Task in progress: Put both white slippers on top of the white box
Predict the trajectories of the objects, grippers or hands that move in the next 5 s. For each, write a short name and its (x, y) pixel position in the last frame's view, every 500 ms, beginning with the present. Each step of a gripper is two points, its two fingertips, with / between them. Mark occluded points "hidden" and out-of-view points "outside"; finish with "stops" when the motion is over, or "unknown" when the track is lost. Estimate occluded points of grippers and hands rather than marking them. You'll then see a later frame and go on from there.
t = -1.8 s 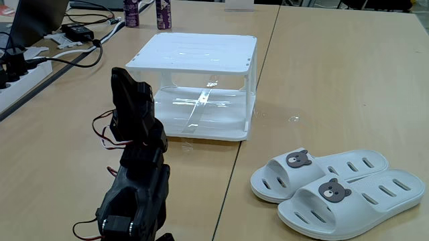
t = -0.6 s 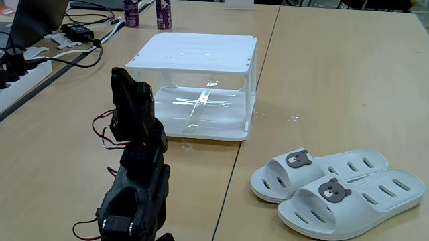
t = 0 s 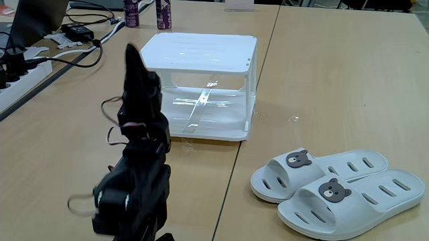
white slipper with bear face: (318, 174) (318, 174) (318, 174) (318, 174) (318, 174) (319, 174) (321, 171) (328, 157) (337, 77) (307, 13) (191, 1)
gripper: (131, 46)/(131, 46) (179, 72)/(179, 72) (221, 137)/(221, 137) (261, 168)/(261, 168) (274, 152)/(272, 159) (309, 158)/(307, 166) (320, 154)/(317, 162) (323, 145)/(322, 146) (343, 40)/(343, 40) outside outside

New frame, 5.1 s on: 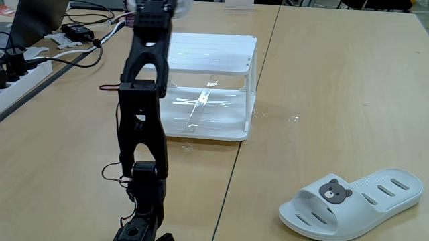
white slipper with bear face: (160, 1) (136, 1) (160, 27) (163, 35) (162, 42) (162, 45) stops
gripper: outside outside (167, 6)/(167, 6) (170, 17)/(170, 17) (166, 19)/(164, 30) (166, 27)/(163, 42) (164, 22)/(161, 42) (159, 12)/(155, 34) (156, 23)/(153, 40) (157, 30)/(157, 30) (210, 119)/(210, 119)

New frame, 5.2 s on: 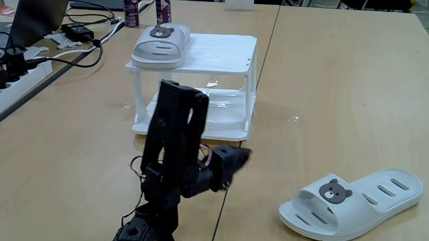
white slipper with bear face: (351, 204) (351, 204) (353, 205) (354, 203) (355, 200) (358, 183) (352, 115) (346, 46) (311, 6) (235, 9) (212, 15)
gripper: (250, 150)/(250, 150) (295, 193)/(295, 193) (306, 188)/(303, 198) (335, 180)/(333, 189) (357, 178)/(353, 188) (359, 166)/(359, 166) (395, 43)/(395, 43) outside outside outside outside

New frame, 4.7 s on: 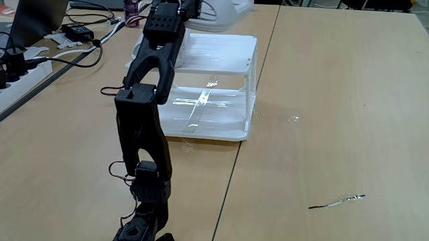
white slipper with bear face: (215, 9) (210, 19) (214, 19) (216, 34) (219, 44) stops
gripper: outside outside outside (211, 10)/(211, 10) (214, 26)/(214, 26) (212, 27)/(210, 38) (206, 18)/(202, 35) (200, 25)/(196, 43) (184, 6)/(180, 26) outside (131, 45)/(131, 45)

